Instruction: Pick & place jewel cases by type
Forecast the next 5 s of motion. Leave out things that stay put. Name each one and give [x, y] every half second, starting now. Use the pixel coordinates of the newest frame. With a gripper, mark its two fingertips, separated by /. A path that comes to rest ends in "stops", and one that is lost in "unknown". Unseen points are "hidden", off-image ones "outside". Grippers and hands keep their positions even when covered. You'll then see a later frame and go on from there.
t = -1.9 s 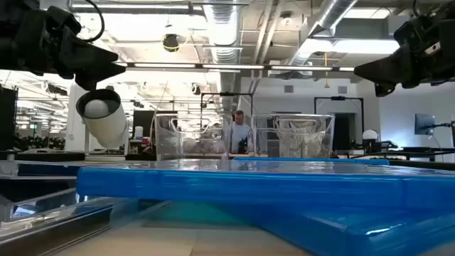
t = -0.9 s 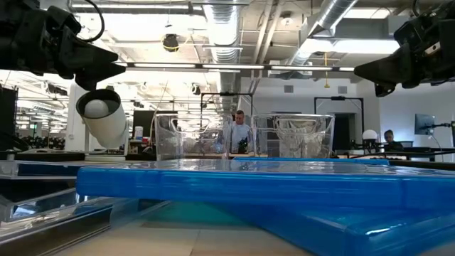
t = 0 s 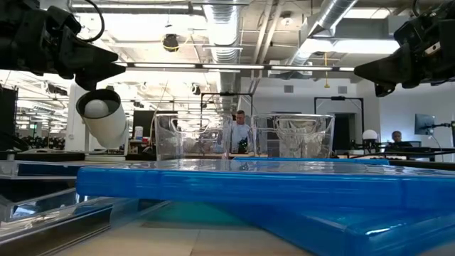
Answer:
robot's left gripper: [124, 68]/[117, 58] [125, 55]/[118, 40] [125, 61]/[118, 43] [124, 70]/[126, 58] [125, 17]/outside outside outside outside [208, 13]/[206, 9] [178, 32]/[169, 27] [177, 46]/[171, 42]
robot's right gripper: [355, 72]/[355, 72] [355, 72]/[355, 72] [355, 70]/[355, 70] [354, 41]/[354, 41] [348, 53]/[348, 53] [354, 28]/[354, 28] outside outside outside [286, 27]/[278, 30] [323, 92]/[314, 87]

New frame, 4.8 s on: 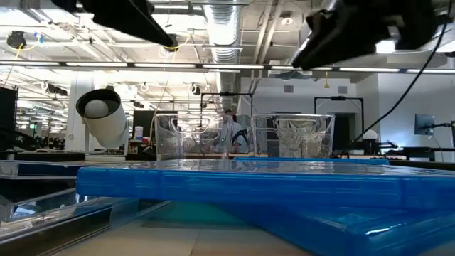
blue plastic disc case: [311, 162] [311, 162] [311, 162] [311, 162] [311, 162] [311, 162] [311, 162] [311, 162] [311, 162] [309, 159] [296, 140]
robot's left gripper: [174, 43]/[167, 40] [179, 47]/[173, 42] [184, 50]/[179, 45] [199, 60]/[191, 55] [208, 111]/[200, 116] [206, 113]/[195, 121] [207, 130]/[196, 141] [212, 169]/[206, 176] [215, 170]/[211, 177] [222, 170]/[218, 175] [221, 170]/[217, 176]
robot's right gripper: [302, 69]/[294, 68] [344, 121]/[334, 111] [343, 137]/[333, 125] [375, 155]/[365, 143] [377, 108]/[379, 109] [364, 117]/[370, 125] [363, 141]/[369, 151] [362, 150]/[369, 159] [352, 150]/[362, 162] [337, 157]/[348, 174] [331, 129]/[335, 141]

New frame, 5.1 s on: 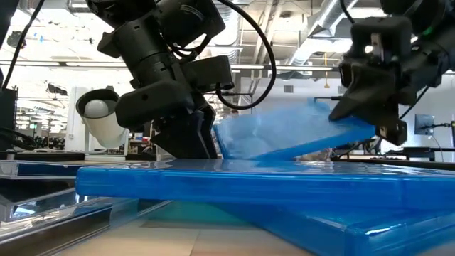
blue plastic disc case: [293, 135] [294, 119] [299, 117] [296, 76] [294, 36] [289, 67] [287, 95] [290, 113] [291, 122] [292, 126] [291, 131]
robot's left gripper: [221, 170]/[217, 176] [222, 167]/[219, 174] [222, 167]/[219, 174] [216, 159]/[214, 166] [215, 113]/[213, 117] [199, 64]/[198, 68] [142, 19]/[147, 22] [133, 21]/[138, 25] stops
robot's right gripper: [330, 119]/[333, 130] [336, 100]/[336, 104] [342, 97]/[342, 101] [338, 70]/[338, 73] [329, 25]/[329, 28] [314, 52]/[315, 52] [305, 90]/[306, 88] [300, 100]/[301, 98] [301, 104]/[301, 101] [303, 106]/[302, 103] [302, 108]/[300, 103]

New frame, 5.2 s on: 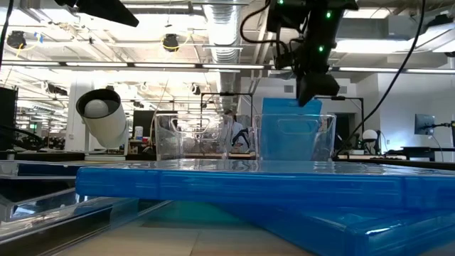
blue plastic disc case: [272, 183] [272, 183] [272, 183] [272, 183] [272, 183] [272, 183] [272, 183] [272, 183] [272, 183] [275, 184] [281, 187]
robot's left gripper: [131, 22]/[136, 26] [131, 24]/[136, 27] [128, 32]/[130, 36] [125, 39]/[121, 40] [62, 84]/[33, 75] [7, 128]/outside [27, 142]/[22, 126] [34, 153]/[36, 136] [24, 175]/[27, 160] [22, 174]/[25, 154] [31, 171]/[34, 152]
robot's right gripper: [300, 104]/[297, 98] [301, 106]/[297, 101] [299, 102]/[296, 98] [300, 41]/[293, 43] [294, 12]/[283, 16] [231, 86]/[225, 81] [204, 110]/[199, 101] [177, 92]/[169, 86] [139, 134]/[134, 125] [142, 154]/[139, 145] [144, 155]/[136, 148]

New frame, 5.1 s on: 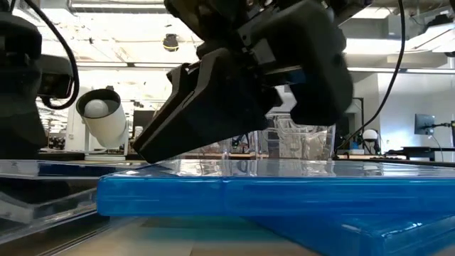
blue plastic disc case: [282, 188] [286, 190] [290, 190] [293, 190] [296, 189] [297, 189] [302, 191] [303, 191] [305, 191] [311, 187] [320, 185]
blue plastic disc case: [351, 220] [355, 222] [358, 222] [360, 222] [363, 223] [364, 223] [367, 223] [368, 223] [368, 223] [368, 221] [369, 219]
clear jewel case: [79, 170] [82, 171] [84, 171] [85, 169] [85, 168] [79, 167] [76, 169] [80, 171] [84, 174] [89, 176] [90, 176]
clear jewel case with black tray: [65, 222] [65, 222] [65, 222] [65, 221] [64, 219] [62, 215] [60, 212] stops
robot's left gripper: [38, 166]/[40, 145] [54, 162]/[57, 141] [48, 170]/[52, 150] [56, 164]/[59, 142] [68, 153]/[69, 128] [79, 147]/[78, 122] [77, 149]/[76, 125] [50, 175]/[53, 157] stops
robot's right gripper: [144, 154]/[137, 149] [152, 162]/[147, 159] [155, 164]/[150, 161] [155, 164]/[151, 161] [155, 165]/[152, 162] [144, 191]/[143, 186] [146, 189]/[146, 183] [143, 179]/[144, 173] [143, 168]/[144, 161] [157, 151]/[157, 145] [191, 175]/[189, 168]

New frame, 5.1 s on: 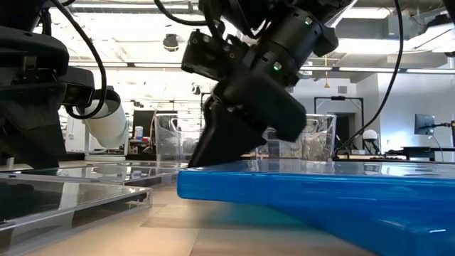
clear jewel case: [90, 176] [90, 176] [90, 176] [90, 176] [99, 162] [118, 129] [123, 123] [125, 123] [123, 128] [111, 147] [99, 166]
robot's left gripper: [49, 177]/[52, 159] [55, 173]/[60, 153] [64, 169]/[69, 149] [73, 161]/[77, 139] [82, 144]/[83, 119] [113, 81]/[112, 50] [106, 89]/[106, 59] [117, 95]/[118, 70] [114, 99]/[115, 71] [103, 128]/[108, 100] [107, 138]/[111, 110]
robot's right gripper: [191, 176]/[188, 168] [196, 181]/[193, 176] [191, 186]/[190, 183] [190, 188]/[190, 183] [194, 187]/[194, 183] [191, 184]/[193, 180] [185, 179]/[187, 175] [183, 178]/[186, 174] [183, 178]/[185, 174] [171, 167]/[174, 164] [176, 172]/[179, 168]

